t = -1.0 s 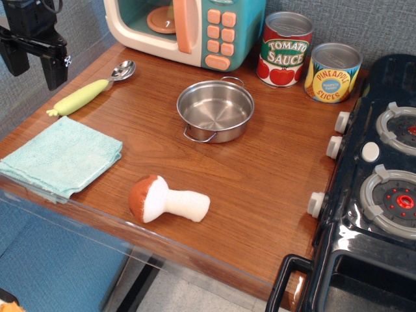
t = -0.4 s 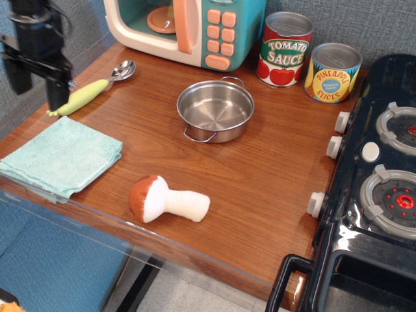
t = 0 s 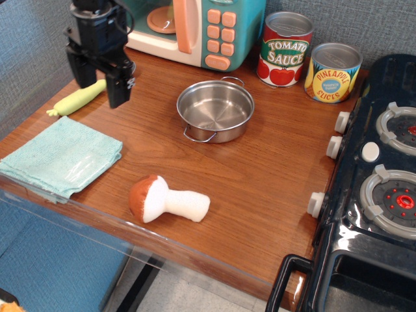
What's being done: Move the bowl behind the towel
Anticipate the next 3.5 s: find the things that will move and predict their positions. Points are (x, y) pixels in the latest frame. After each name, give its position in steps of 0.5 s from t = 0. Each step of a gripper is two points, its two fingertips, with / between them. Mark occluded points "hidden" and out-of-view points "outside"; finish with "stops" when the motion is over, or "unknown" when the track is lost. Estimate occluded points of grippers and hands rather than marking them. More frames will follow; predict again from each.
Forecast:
small steel pot: (215, 111) (215, 111) (215, 111) (207, 109) (194, 107) (167, 93) (159, 94) (159, 94)
black robot gripper: (88, 86)/(118, 105) (153, 76)/(188, 94) (162, 104)/(197, 120) (164, 112)/(184, 120) (158, 105)/(164, 109) (132, 93)/(138, 97) (120, 97)/(136, 103) (112, 69)/(145, 81)

